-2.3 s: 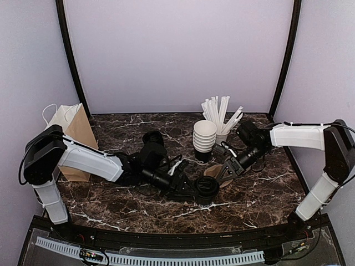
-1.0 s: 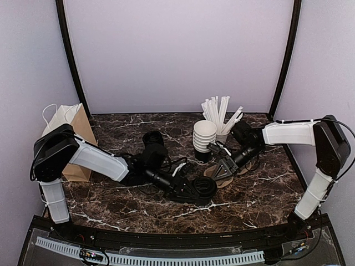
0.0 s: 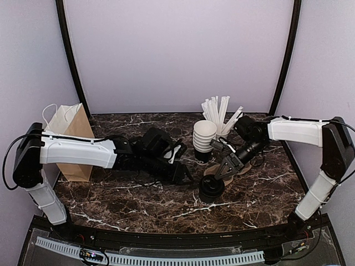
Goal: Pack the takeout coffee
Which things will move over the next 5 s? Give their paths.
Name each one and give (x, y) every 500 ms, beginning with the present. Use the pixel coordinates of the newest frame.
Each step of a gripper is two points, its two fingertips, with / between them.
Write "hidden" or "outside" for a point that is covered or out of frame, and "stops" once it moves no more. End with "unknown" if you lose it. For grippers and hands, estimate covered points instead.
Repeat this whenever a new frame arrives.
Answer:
black lidded coffee cup: (211, 189) (210, 188) (210, 188) (208, 188) (205, 189) (203, 190) (203, 190) (202, 190) (201, 190) stops
robot's left gripper: (183, 182)/(193, 182) (186, 178)/(194, 177) (190, 181)/(197, 179) (191, 176)/(198, 173) (193, 176)/(199, 174) (189, 177)/(196, 175) (188, 180)/(195, 177) (188, 180)/(194, 177) (187, 180)/(193, 178) (188, 180)/(192, 178) (190, 179)/(191, 178)
robot's right gripper: (216, 177)/(219, 176) (221, 174)/(223, 172) (226, 178)/(229, 176) (224, 185)/(226, 183) (218, 184)/(220, 183) (218, 182)/(220, 181) (217, 192)/(218, 189) (215, 192)/(217, 191) (214, 192)/(216, 192) (213, 192)/(217, 193) (211, 193)/(216, 195)

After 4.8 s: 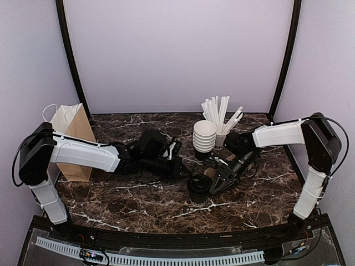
black lidded coffee cup: (199, 189) (200, 187) (201, 186) (201, 185) (203, 188) (204, 190) (204, 190) (204, 190) (204, 188) (225, 172) (259, 156)
robot's left gripper: (190, 178)/(190, 178) (193, 177)/(193, 176) (193, 174)/(194, 174) (193, 174)/(193, 174) (191, 171)/(198, 171) (174, 156)/(186, 158) (162, 162)/(175, 164) (160, 165)/(173, 166) (159, 166)/(172, 168) (157, 166)/(170, 167) (157, 161)/(170, 162)
robot's right gripper: (212, 193)/(216, 195) (211, 193)/(215, 195) (213, 190)/(217, 190) (214, 188)/(218, 188) (217, 175)/(221, 171) (211, 172)/(214, 156) (203, 189)/(205, 170) (204, 194)/(205, 172) (204, 192)/(204, 174) (217, 174)/(219, 156) (263, 152)/(271, 141)

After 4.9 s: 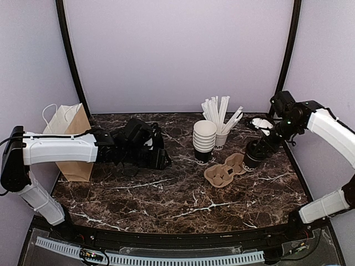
black lidded coffee cup: (254, 156) (272, 155) (280, 155) stops
brown paper bag: (72, 144) (72, 144) (72, 144) (72, 144) (72, 144) (72, 144) (75, 144) (103, 149) (130, 160) (151, 158) (157, 157)
robot's left gripper: (157, 161)/(170, 162) (157, 160)/(170, 162) (156, 154)/(169, 157) (92, 110)/(112, 109) (55, 106)/(78, 104) (65, 120)/(78, 121) (77, 123)/(78, 123) (103, 133)/(104, 133) (133, 155)/(134, 156) (152, 150)/(155, 156) (119, 98)/(132, 111)
robot's right gripper: (254, 155)/(261, 142) (277, 152)/(286, 145) (276, 144)/(288, 135) (256, 137)/(265, 126) (239, 146)/(248, 135) (236, 148)/(244, 138) (236, 150)/(243, 139) (233, 150)/(241, 140) (232, 149)/(239, 140) (232, 150)/(239, 140) (235, 156)/(237, 141)

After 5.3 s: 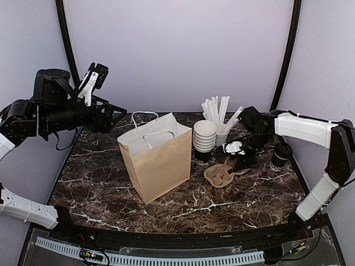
cardboard cup carrier: (227, 170) (227, 170) (228, 170) (228, 170) (229, 166) (228, 147) (215, 112) (184, 94) (156, 115) (152, 130) (158, 146)
brown paper bag: (157, 157) (157, 157) (157, 157) (157, 157) (157, 157) (157, 157) (157, 157) (159, 156) (165, 155) (171, 166) (175, 170)
robot's left gripper: (108, 103)/(126, 111) (103, 106)/(120, 112) (103, 111)/(120, 117) (104, 113)/(120, 119) (105, 115)/(122, 121) (108, 118)/(125, 122) (125, 124)/(136, 126) (144, 126)/(144, 126) (152, 126)/(152, 126) (154, 132)/(154, 132) (158, 136)/(160, 137)
robot's right gripper: (235, 171)/(232, 159) (232, 173)/(228, 163) (230, 172)/(227, 166) (230, 171)/(228, 166) (231, 169)/(229, 166) (231, 140)/(230, 136) (218, 106)/(218, 102) (186, 91)/(186, 86) (160, 115)/(158, 109) (156, 126)/(154, 121) (161, 147)/(160, 143)

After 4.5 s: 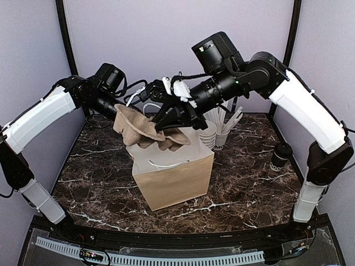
cardboard cup carrier: (151, 131) (159, 147) (164, 145) (164, 140) (174, 144) (179, 145) (182, 150) (184, 160) (184, 159) hidden hidden
brown paper bag: (172, 167) (175, 170) (178, 171) (178, 170) (180, 168) (183, 168) (184, 167) stops
robot's left gripper: (155, 132)/(155, 132) (157, 136)/(160, 137) (135, 127)/(144, 128) (135, 137)/(145, 138) (135, 141)/(146, 140) (136, 148)/(148, 147) (136, 147)/(148, 146) (137, 147)/(149, 146) (138, 144)/(149, 144) (138, 144)/(148, 143) (141, 122)/(151, 123)
robot's right gripper: (156, 128)/(154, 123) (162, 147)/(160, 142) (165, 140)/(164, 135) (166, 139)/(166, 135) (176, 142)/(175, 139) (181, 141)/(181, 139) (184, 140)/(184, 138) (187, 144)/(187, 142) (184, 143)/(183, 132) (188, 147)/(187, 138) (185, 131)/(184, 119)

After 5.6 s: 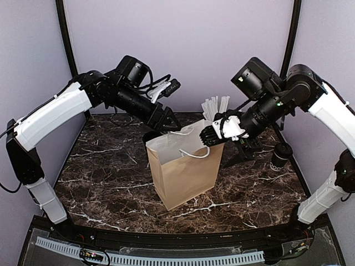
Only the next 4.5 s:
brown paper bag: (184, 164) (184, 164) (184, 164) (177, 147) (167, 135) (162, 152) (159, 166) (159, 167) (158, 166) (152, 137)
robot's left gripper: (170, 122)/(180, 128) (154, 115)/(164, 123) (172, 114)/(177, 119) (168, 81)/(169, 82) (159, 71)/(160, 71) (155, 73)/(163, 79) (147, 80)/(165, 95) (132, 100)/(145, 116) (149, 121)/(149, 122) (141, 73)/(141, 73)
robot's right gripper: (224, 167)/(210, 138) (208, 163)/(201, 147) (200, 145)/(199, 143) (178, 97)/(178, 96) (168, 91)/(168, 90) (166, 101)/(166, 91) (178, 134)/(171, 102) (179, 166)/(169, 142) (165, 149)/(165, 148) (156, 95)/(156, 94)

